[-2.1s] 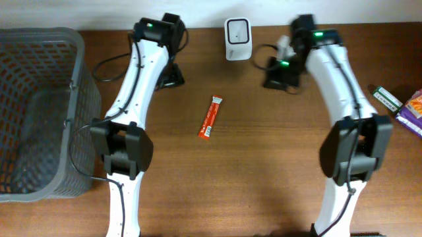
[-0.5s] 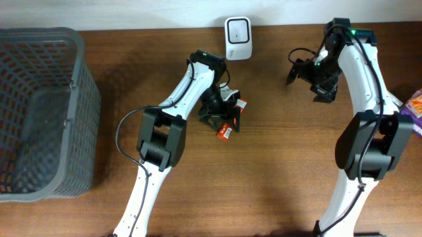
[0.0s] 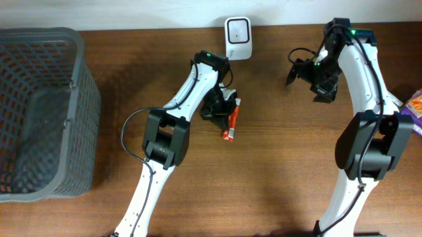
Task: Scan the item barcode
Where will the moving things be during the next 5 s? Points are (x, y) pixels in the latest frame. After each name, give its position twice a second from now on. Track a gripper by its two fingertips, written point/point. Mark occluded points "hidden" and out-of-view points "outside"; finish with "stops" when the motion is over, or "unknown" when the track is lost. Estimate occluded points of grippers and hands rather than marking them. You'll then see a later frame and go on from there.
red stick sachet: (232, 120) (237, 102) (242, 87) (246, 82) (249, 76) (243, 74) (231, 77) (211, 91) (204, 101) stops
robot's left gripper: (228, 130)/(228, 130) (226, 107)/(226, 107) (243, 95)/(243, 95) (248, 92)/(248, 92) (249, 81)/(249, 81) (248, 84)/(248, 84) (237, 90)/(237, 90) (216, 99)/(216, 99) (147, 80)/(178, 73) (117, 78)/(149, 69) (109, 84)/(140, 75)
robot's right gripper: (287, 84)/(313, 99) (287, 84)/(313, 100) (256, 83)/(262, 98) (249, 78)/(249, 92) (257, 74)/(260, 99) (245, 55)/(243, 77) (239, 56)/(238, 76) (240, 53)/(239, 71) (236, 51)/(238, 74) (201, 97)/(225, 93) (203, 104)/(212, 100)

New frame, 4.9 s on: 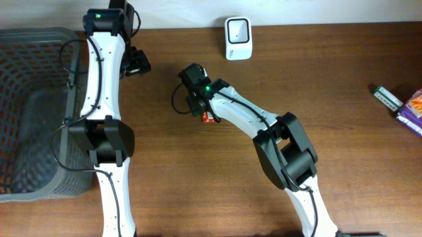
red stick sachet: (204, 101) (214, 103) (211, 101) (200, 95) (189, 90) (180, 87) (173, 86) (184, 69) (224, 28) (341, 53) (402, 120)
robot's left gripper: (109, 84)/(140, 74) (112, 85)/(143, 75) (149, 81)/(178, 72) (188, 69)/(205, 64) (171, 70)/(171, 70) (160, 77)/(160, 77) (163, 78)/(163, 78) (147, 86)/(173, 70) (141, 87)/(168, 72) stops
robot's right gripper: (196, 104)/(214, 97) (216, 103)/(220, 101) (212, 96)/(212, 96) (206, 86)/(206, 86) (227, 88)/(239, 92) (192, 94)/(203, 83) (176, 99)/(181, 89) (207, 68)/(208, 67) (237, 27)/(237, 27) (325, 17)/(325, 17) outside

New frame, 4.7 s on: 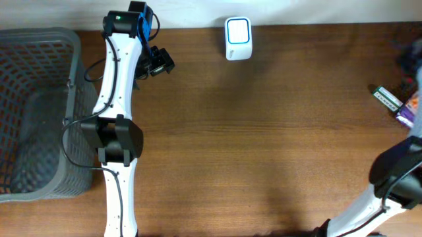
red stick sachet: (409, 81) (397, 146) (394, 159) stops
robot's left gripper: (141, 88)/(168, 73) (141, 90)/(168, 75) (141, 90)/(168, 75) (141, 90)/(168, 75) (141, 90)/(168, 75) (141, 90)/(168, 75) (143, 90)/(172, 79) (147, 67)/(181, 64) (119, 131)/(157, 139) (105, 145)/(144, 147) (100, 151)/(137, 148)
robot's right gripper: (415, 67)/(415, 67) outside (323, 148)/(361, 165) (305, 140)/(337, 147) (298, 141)/(330, 139) stops

